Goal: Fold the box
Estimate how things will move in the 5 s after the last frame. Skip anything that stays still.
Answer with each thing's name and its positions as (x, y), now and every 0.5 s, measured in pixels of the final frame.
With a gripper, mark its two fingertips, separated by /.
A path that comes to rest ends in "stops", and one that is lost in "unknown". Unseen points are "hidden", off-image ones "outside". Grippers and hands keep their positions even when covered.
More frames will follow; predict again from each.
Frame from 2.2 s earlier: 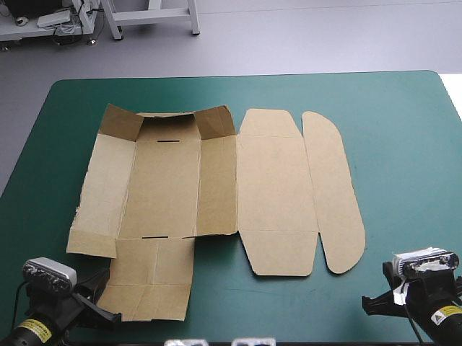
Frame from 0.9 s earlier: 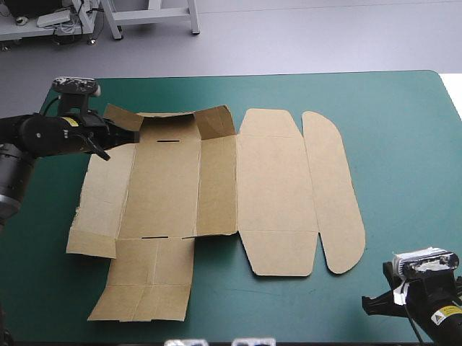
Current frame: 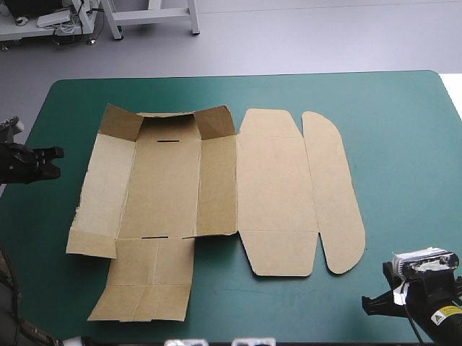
brown cardboard box: (211, 200) (211, 200) (211, 200) (211, 200) (213, 200) (213, 205) (214, 212) (234, 212) (250, 220) (266, 228) (268, 229)
left gripper: (58, 171)/(61, 174) (76, 178)/(57, 189) (99, 189)/(76, 200) (118, 198)/(91, 208) (122, 202)/(103, 208) (115, 199)/(110, 200) (118, 177)/(113, 175) (155, 145)/(151, 142) (196, 141)/(194, 137) (238, 138)/(237, 132) (243, 147)/(243, 141)

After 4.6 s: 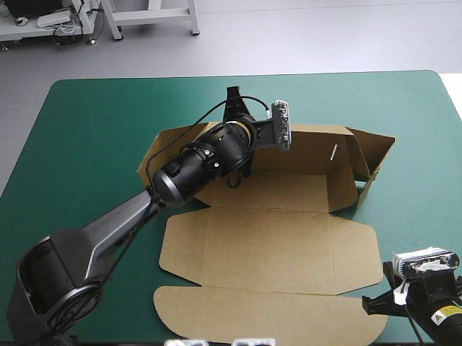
left gripper: (247, 137)/(246, 131) (242, 149)/(242, 143) (241, 152)/(241, 147) (240, 153)/(240, 147) (239, 153)/(239, 147) (236, 153)/(236, 147) stops
right gripper: (384, 266)/(388, 263) (384, 264)/(388, 261) (387, 213)/(391, 211) (389, 136)/(393, 133) (373, 106)/(376, 103) (357, 116)/(360, 113) (356, 130)/(359, 127) (357, 147)/(360, 144) (346, 162)/(349, 159) (337, 179)/(340, 175) (330, 186)/(336, 182)

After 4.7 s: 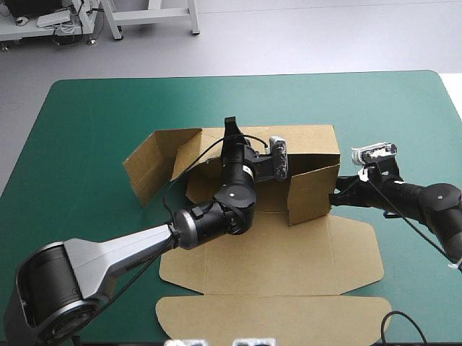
brown cardboard box: (261, 231) (261, 231) (261, 231) (263, 230) (266, 230) (269, 230) (271, 231) (270, 230) (258, 229) (240, 228) (241, 227)
left gripper: (235, 154)/(235, 149) (235, 154)/(235, 149) (236, 154)/(236, 149) (237, 160)/(237, 143) (246, 169)/(247, 139) (267, 174)/(271, 146) (253, 169)/(253, 141) (194, 151)/(181, 120) (113, 127)/(92, 104) (45, 113)/(25, 103) (67, 135)/(50, 118)
right gripper: (334, 186)/(336, 182) (327, 186)/(335, 182) (323, 180)/(336, 177) (324, 171)/(336, 170) (326, 169)/(334, 169) (327, 169)/(335, 168) (328, 168)/(335, 168) (329, 168)/(336, 167) (322, 162)/(329, 161) (310, 158)/(317, 157) (303, 163)/(312, 162)

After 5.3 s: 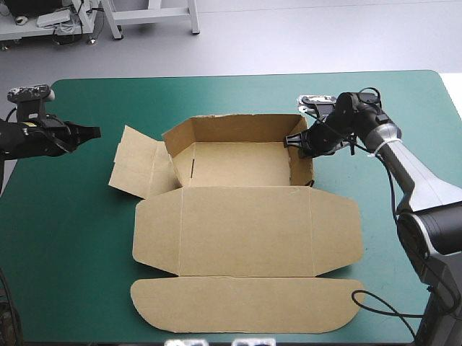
brown cardboard box: (242, 221) (242, 221) (242, 221) (242, 222) (244, 218) (243, 191) (228, 141) (227, 142) (239, 150) (250, 157) (260, 164)
left gripper: (75, 141)/(59, 124) (78, 143)/(62, 126) (81, 145)/(66, 129) (81, 145)/(67, 129) (72, 142)/(61, 129) (60, 131)/(56, 126) (76, 114)/(73, 109) (103, 111)/(101, 107) (132, 110)/(131, 106) (159, 109)/(158, 105) (181, 108)/(181, 105)
right gripper: (300, 156)/(315, 154) (307, 119)/(331, 120) (310, 130)/(335, 129) (298, 159)/(312, 158) (297, 159)/(304, 158) (310, 130)/(316, 128) (332, 88)/(338, 84) (331, 87)/(336, 82) (332, 91)/(337, 87) (327, 94)/(332, 90) (322, 97)/(328, 93)

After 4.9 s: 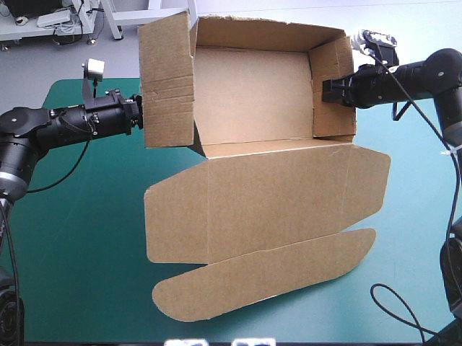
brown cardboard box: (260, 164) (261, 166) (257, 175) (254, 183) (239, 187) (213, 187) (214, 195) (220, 215) (227, 235) (229, 243) (229, 243)
left gripper: (182, 108)/(181, 105) (178, 111)/(178, 106) (179, 117)/(178, 112) (183, 127)/(176, 127) (176, 135)/(163, 138) (154, 135)/(142, 139) (152, 140)/(145, 144) (162, 157)/(155, 159) (171, 175)/(165, 175) (178, 180)/(167, 178) (182, 176)/(163, 173)
right gripper: (323, 97)/(328, 93) (319, 97)/(325, 94) (304, 101)/(310, 99) (297, 106)/(303, 104) (283, 113)/(290, 111) (268, 122)/(275, 121) (271, 132)/(278, 131) (279, 152)/(286, 151) (286, 172)/(293, 171) (288, 177)/(299, 176) (286, 172)/(303, 171)

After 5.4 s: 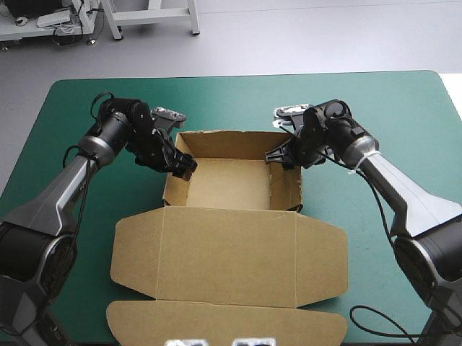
brown cardboard box: (229, 244) (229, 244) (229, 244) (237, 242) (295, 231) (352, 219) (403, 211) (414, 214) stops
left gripper: (185, 173)/(160, 169) (172, 123)/(149, 121) (140, 141)/(117, 137) (112, 163)/(90, 157) (111, 192)/(89, 187) (110, 222)/(89, 216) (110, 247)/(88, 241) (110, 247)/(88, 241) (109, 246)/(88, 241) (107, 243)/(86, 239) (106, 241)/(84, 237)
right gripper: (285, 168)/(307, 167) (285, 130)/(310, 129) (288, 156)/(311, 155) (291, 179)/(312, 179) outside outside outside outside outside outside (461, 148)/(461, 154)

